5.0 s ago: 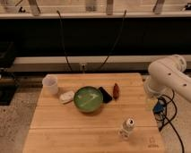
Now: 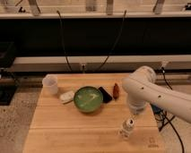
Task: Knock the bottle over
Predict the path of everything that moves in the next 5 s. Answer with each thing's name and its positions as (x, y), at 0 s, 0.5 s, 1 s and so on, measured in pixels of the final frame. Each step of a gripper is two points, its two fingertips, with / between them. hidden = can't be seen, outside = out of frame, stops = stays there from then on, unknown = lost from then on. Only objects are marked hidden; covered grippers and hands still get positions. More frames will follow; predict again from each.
white labeled bottle: (127, 129) (126, 129) (126, 129) (125, 130) (124, 130) (124, 130) (123, 130) (123, 130) (124, 131) (125, 134) (126, 143)
robot's right gripper: (134, 118)/(133, 117) (129, 119)/(128, 118) (126, 121)/(125, 119) (122, 121)/(121, 120) (119, 121)/(118, 120) (118, 121)/(117, 120) (119, 119)/(119, 117) (122, 117)/(122, 115) (128, 120)/(127, 118) (128, 125)/(127, 123) (127, 135)/(127, 133)

